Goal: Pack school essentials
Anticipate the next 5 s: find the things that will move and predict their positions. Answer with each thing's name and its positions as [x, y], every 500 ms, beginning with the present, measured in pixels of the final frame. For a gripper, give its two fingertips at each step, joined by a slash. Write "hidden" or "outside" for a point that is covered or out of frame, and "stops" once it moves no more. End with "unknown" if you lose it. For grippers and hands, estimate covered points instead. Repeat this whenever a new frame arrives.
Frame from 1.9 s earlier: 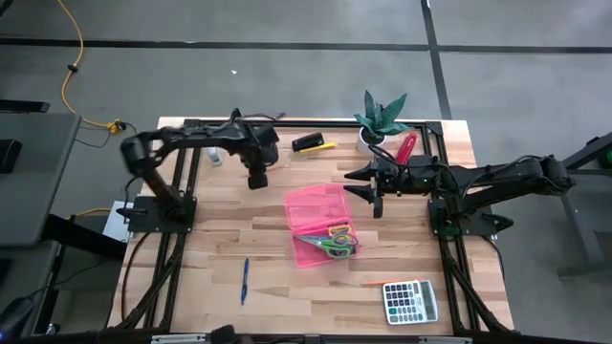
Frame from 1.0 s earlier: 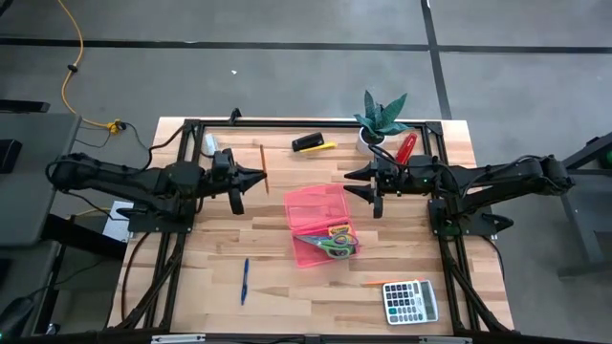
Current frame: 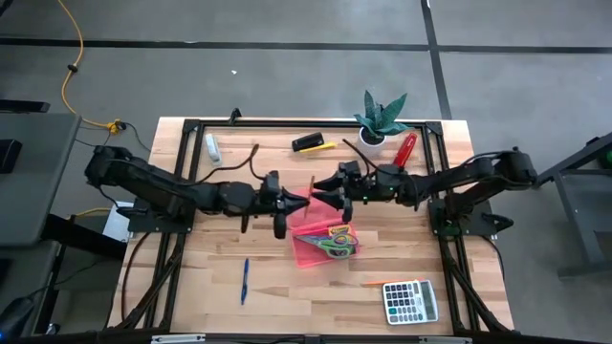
orange pencil: [309, 197] [311, 196] [323, 190] [328, 187] [312, 221] [317, 222] [322, 223] [325, 224] stops
robot's left gripper: [309, 201]/[309, 201] [312, 200]/[312, 200] [300, 193]/[301, 199] [247, 153]/[248, 162] [248, 154]/[249, 163] [249, 155]/[250, 164] [249, 155]/[250, 164] [249, 155]/[250, 164] [249, 158]/[250, 167] [252, 158]/[253, 167] [253, 161]/[255, 170]
robot's right gripper: [311, 195]/[311, 188] [306, 193]/[306, 190] [318, 186]/[318, 186] [321, 186]/[321, 186] [309, 223]/[309, 223] [314, 224]/[314, 224] [322, 223]/[321, 222] [326, 225]/[325, 218] [348, 226]/[348, 216] [340, 200]/[340, 191] [342, 196]/[341, 187]

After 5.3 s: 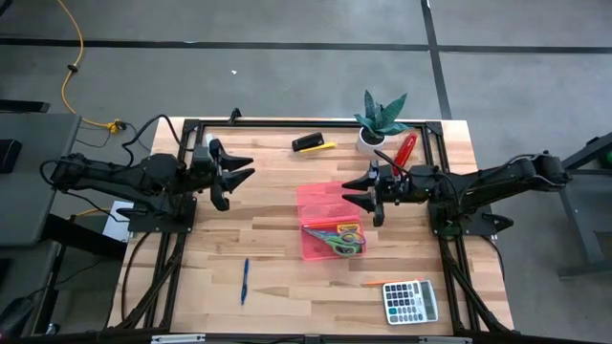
blue pen: [245, 281] [245, 281] [245, 281] [245, 281] [245, 255] [248, 219] [259, 175] [271, 171] [276, 174] [298, 187] [310, 192]
robot's left gripper: [254, 161]/[255, 170] [254, 225]/[255, 236] [240, 271]/[250, 275] [240, 276]/[251, 281] [239, 271]/[240, 272] [249, 215]/[249, 215] [263, 172]/[263, 172] [272, 170]/[272, 170] [272, 170]/[272, 170] [306, 189]/[306, 189] [312, 192]/[312, 192]
robot's right gripper: [342, 196]/[341, 187] [342, 196]/[341, 187] [342, 196]/[341, 187] [341, 197]/[341, 188] [341, 197]/[341, 188] [341, 197]/[341, 188] [341, 197]/[341, 188] [341, 197]/[341, 188] [341, 195]/[341, 186] [316, 191]/[317, 183] [312, 187]/[313, 179]

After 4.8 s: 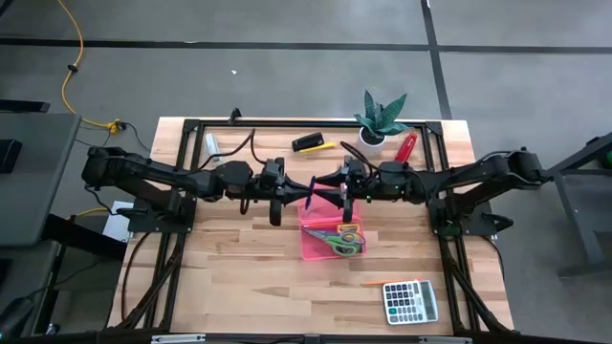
blue pen: [310, 193] [311, 191] [314, 192] [331, 187] [351, 180] [345, 185] [335, 207] [332, 218] [330, 224] stops
robot's left gripper: [311, 192]/[311, 192] [312, 188]/[312, 189] [316, 189]/[316, 189] [312, 184]/[312, 189] [263, 162]/[261, 173] [256, 155]/[256, 166] [256, 154]/[256, 165] [256, 154]/[257, 165] [256, 153]/[257, 163] stops
robot's right gripper: [312, 190]/[313, 181] [310, 188]/[311, 180] [308, 187]/[308, 183] [319, 180]/[319, 179] [345, 173]/[345, 173] [342, 174]/[342, 173] [324, 212]/[325, 211] [328, 217]/[328, 216] [328, 219]/[328, 213] [349, 212]/[349, 201] [342, 193]/[343, 183]

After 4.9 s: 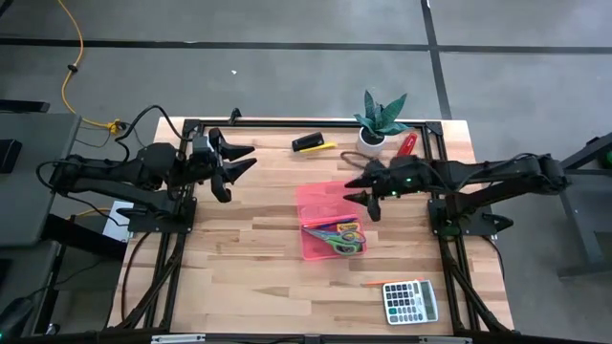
orange pencil: [392, 281] [392, 281] [392, 281] [392, 281] hidden hidden hidden hidden [392, 247] [373, 228] [349, 204]
robot's left gripper: [255, 149]/[257, 159] [255, 149]/[257, 159] [255, 149]/[257, 159] [255, 149]/[257, 159] [255, 149]/[257, 159] [255, 148]/[257, 158] [254, 148]/[257, 158] [255, 148]/[257, 158] [254, 146]/[256, 157] [256, 154]/[257, 164] [258, 163]/[257, 173]
robot's right gripper: [344, 197]/[345, 187] [340, 183]/[340, 172] [340, 184]/[339, 173] [366, 253]/[363, 243] [382, 290]/[380, 281] [375, 286]/[374, 277] [378, 287]/[378, 278] [382, 270]/[382, 269] [387, 251]/[387, 251] [346, 202]/[346, 202] [341, 192]/[341, 192]

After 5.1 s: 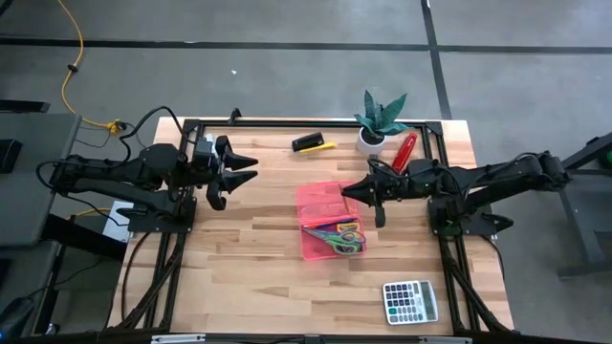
orange pencil: [344, 199] [337, 204] [334, 218] [337, 222] stops
robot's right gripper: [341, 192]/[341, 192] [332, 197]/[332, 197] [321, 214]/[321, 214] [325, 216]/[325, 216] [326, 219]/[326, 215] [342, 217]/[342, 205] [331, 209]/[332, 203] [307, 215]/[307, 215] [308, 218]/[308, 218] [312, 224]/[312, 224] [311, 225]/[311, 225]

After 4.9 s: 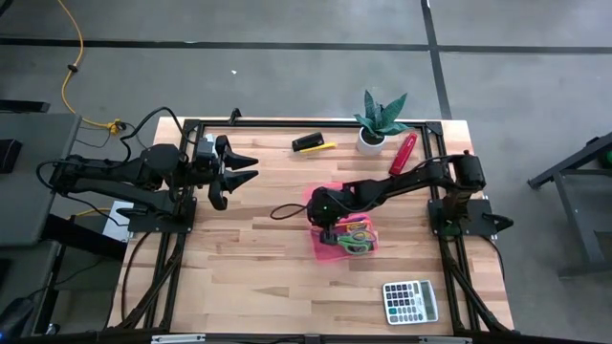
orange pencil: [338, 223] [338, 224] [339, 226] [351, 228] [356, 228] [363, 227] [368, 226] stops
blue pen: [338, 225] [338, 226] [340, 227] [353, 229] [358, 229] [365, 229] [370, 228] [370, 228] hidden hidden hidden
orange pencil: [340, 225] [340, 226] [342, 227] [354, 229] [359, 229] [365, 227] [371, 226] [371, 226] [371, 226] [371, 226] hidden
pink pencil case: [339, 221] [339, 222] [340, 223] [351, 225] [355, 226] [363, 224] [368, 223] stops
green-handled scissors: [346, 241] [346, 242] [349, 243] [363, 243] [369, 243] [377, 241] [382, 240] stops
robot's right gripper: [313, 225]/[313, 225] [314, 228]/[314, 228] [317, 234]/[317, 234] [331, 239]/[331, 239] [322, 243]/[322, 243] [331, 240]/[331, 240] [350, 221]/[350, 221] [369, 226]/[369, 225] [366, 234]/[362, 224] [361, 231]/[360, 227] [362, 237]/[360, 229]

